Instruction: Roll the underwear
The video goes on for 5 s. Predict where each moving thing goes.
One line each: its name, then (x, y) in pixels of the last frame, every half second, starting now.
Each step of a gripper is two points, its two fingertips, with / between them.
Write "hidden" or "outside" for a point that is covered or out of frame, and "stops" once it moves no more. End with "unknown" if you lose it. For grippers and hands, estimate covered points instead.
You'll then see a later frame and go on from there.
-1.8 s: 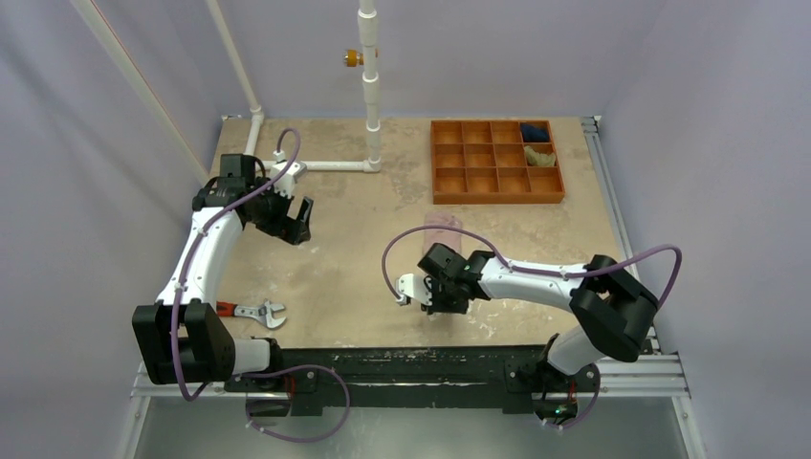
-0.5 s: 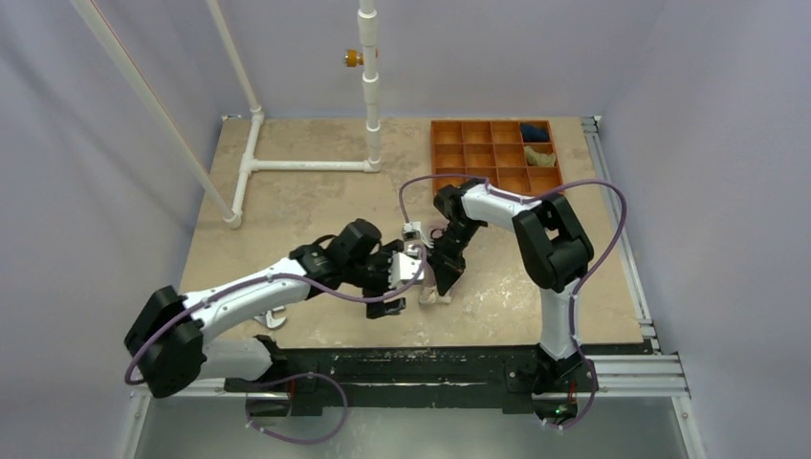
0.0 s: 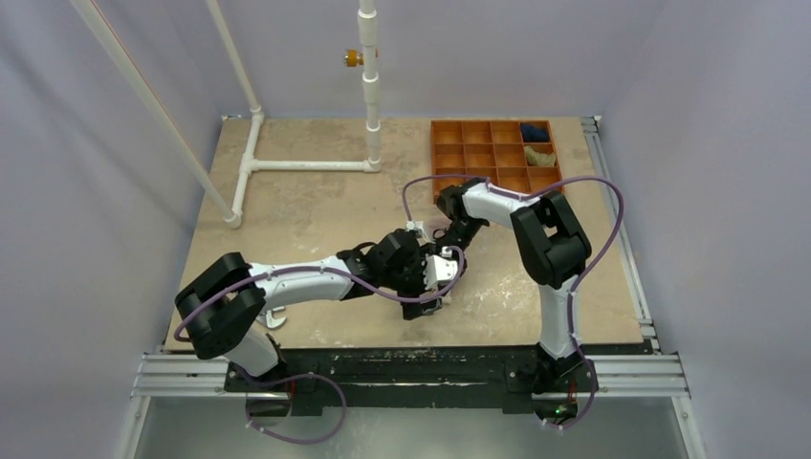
robot's left gripper: (429, 277)/(433, 313) (435, 287)/(438, 309) (437, 298)/(437, 298) (431, 308)/(431, 308) (434, 305)/(434, 305) (430, 302)/(430, 302) (435, 295)/(435, 295) stops
robot's right gripper: (440, 295)/(440, 295) (441, 294)/(441, 294) (441, 298)/(441, 298) (445, 291)/(445, 288) (458, 285)/(459, 283) (471, 272)/(473, 270) (486, 248)/(488, 245) (471, 270)/(474, 262) (445, 295)/(446, 282) (443, 304)/(443, 291) (443, 298)/(443, 290)

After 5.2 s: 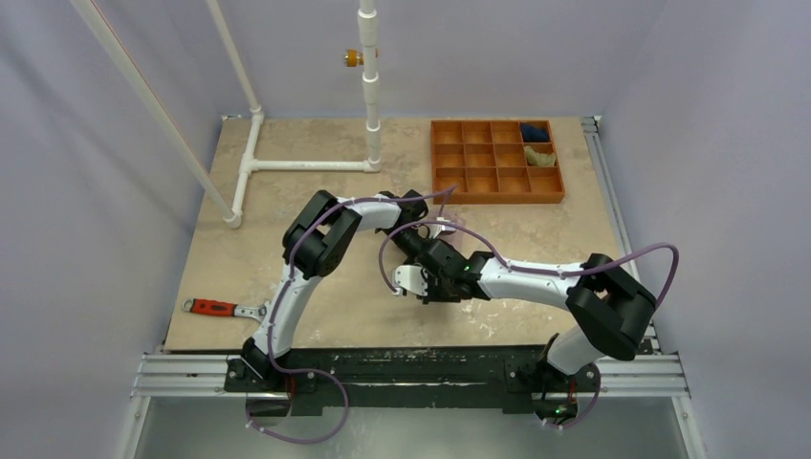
robot's left gripper: (438, 292)/(438, 292) (431, 291)/(436, 290) (419, 284)/(426, 283) (398, 279)/(405, 279) (378, 259)/(384, 265) (415, 279)/(416, 295) (436, 282)/(435, 300) (438, 285)/(437, 302) (437, 295)/(437, 297) stops
robot's right gripper: (442, 294)/(442, 292) (442, 295)/(442, 295) (442, 295)/(442, 295) (443, 296)/(443, 296) (446, 291)/(446, 291) (445, 293)/(445, 293) (445, 295)/(445, 295) (445, 295)/(445, 295) (445, 297)/(445, 297) (444, 291)/(445, 289) (454, 280)/(454, 278)

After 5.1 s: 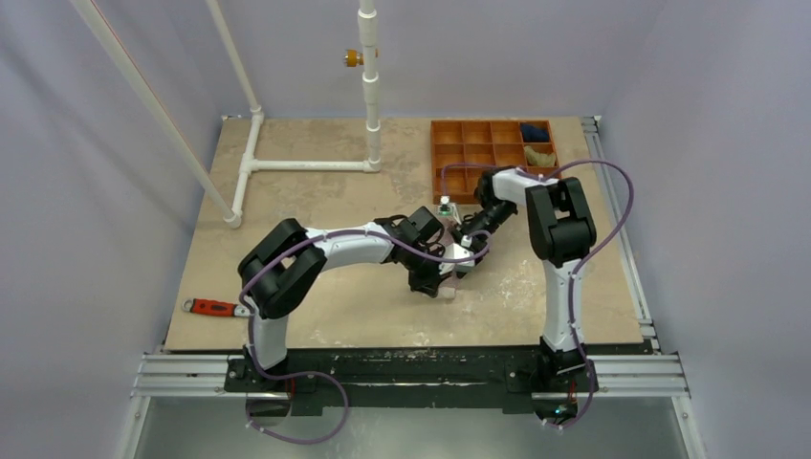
robot's left gripper: (436, 296)/(436, 296) (436, 294)/(436, 295) (436, 292)/(436, 292) (436, 292)/(436, 292) (436, 292)/(436, 292) (435, 291)/(436, 291) (428, 292)/(431, 290) (410, 285)/(416, 284) (379, 276)/(386, 277) (354, 271)/(361, 274) (361, 268)/(367, 283)
robot's right gripper: (457, 276)/(458, 275) (487, 256)/(487, 254) (482, 258)/(484, 252) (450, 282)/(451, 273) (443, 296)/(443, 287) (442, 293)/(442, 292) (439, 297)/(439, 296) (438, 297)/(438, 297) (435, 303)/(435, 303) (434, 301)/(434, 301) (434, 310)/(434, 310)

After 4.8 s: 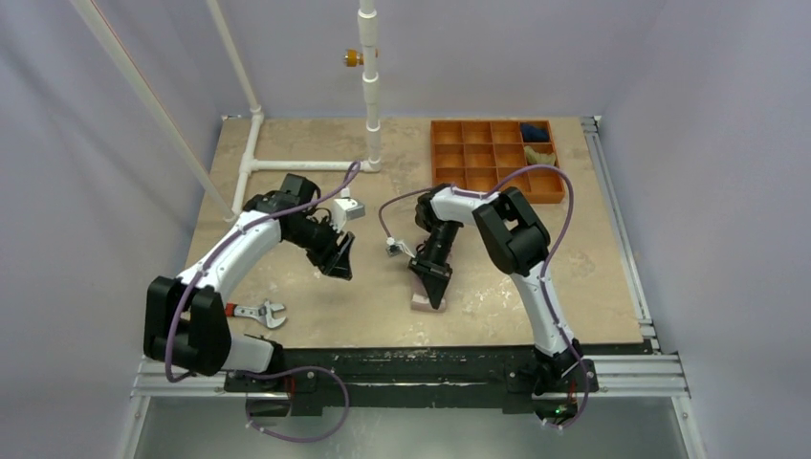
robot's left gripper: (344, 268)/(352, 278) (402, 281)/(403, 301) (422, 292)/(421, 312) (421, 301)/(420, 318) (424, 306)/(424, 307) (428, 305)/(428, 306) (431, 303)/(431, 304) (428, 292)/(428, 293) (421, 287)/(421, 287) stops
robot's right gripper: (434, 308)/(434, 307) (434, 311)/(434, 311) (434, 311)/(434, 311) (434, 311)/(434, 311) (436, 311)/(436, 311) (441, 301)/(442, 300) (462, 271)/(462, 270) (487, 250)/(488, 247) (470, 254)/(473, 246) (437, 274)/(438, 264) (429, 288)/(429, 279)

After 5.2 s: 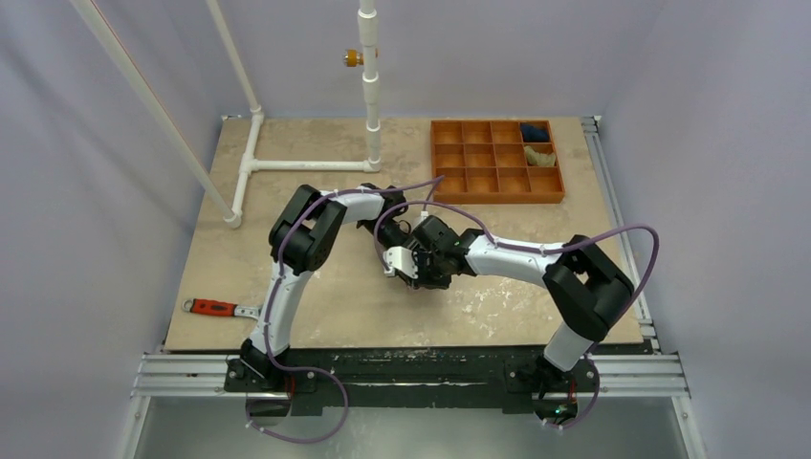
pink underwear: (422, 264) (422, 264) (422, 264) (420, 265) (417, 267) (414, 269) (413, 273) (411, 277) (413, 280) (422, 281) (428, 280)
robot's left gripper: (418, 288)/(418, 288) (414, 287)/(417, 287) (407, 276)/(413, 274) (411, 267)/(418, 264) (411, 267)/(419, 264) (411, 267)/(418, 264) (399, 264)/(409, 265) (387, 260)/(399, 265) (349, 242)/(364, 245) (336, 237)/(351, 245) (392, 262)/(396, 285)
robot's right gripper: (427, 287)/(427, 284) (425, 289)/(425, 288) (423, 293)/(423, 292) (424, 293)/(424, 292) (419, 293)/(419, 292) (413, 298)/(413, 297) (414, 298)/(414, 297) (412, 301)/(412, 300) (416, 306)/(416, 305) (425, 302)/(425, 302) (432, 303)/(432, 303)

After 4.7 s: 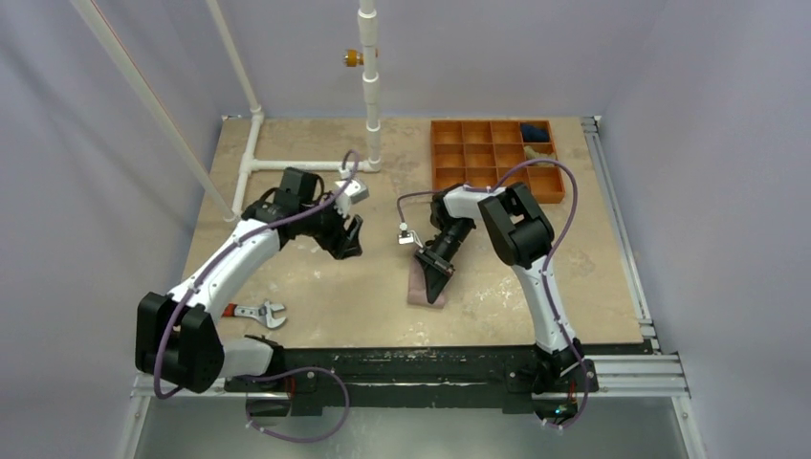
pink underwear: (427, 280) (428, 280) (428, 280) (428, 280) (428, 280) (431, 278) (433, 275) (431, 271) (422, 265) stops
robot's left gripper: (349, 238)/(361, 252) (412, 276)/(413, 300) (424, 288)/(422, 310) (425, 297)/(425, 302) (425, 300)/(425, 301) (428, 299)/(428, 300) (425, 293)/(425, 294) (423, 288)/(423, 289) (420, 284)/(421, 284) stops
robot's right gripper: (430, 302)/(430, 302) (432, 303)/(432, 303) (432, 303)/(432, 303) (433, 304)/(433, 304) (434, 303)/(434, 302) (445, 285)/(446, 284) (467, 250)/(468, 247) (479, 237)/(483, 232) (446, 259)/(448, 253) (429, 282)/(429, 273) (424, 283)/(424, 280)

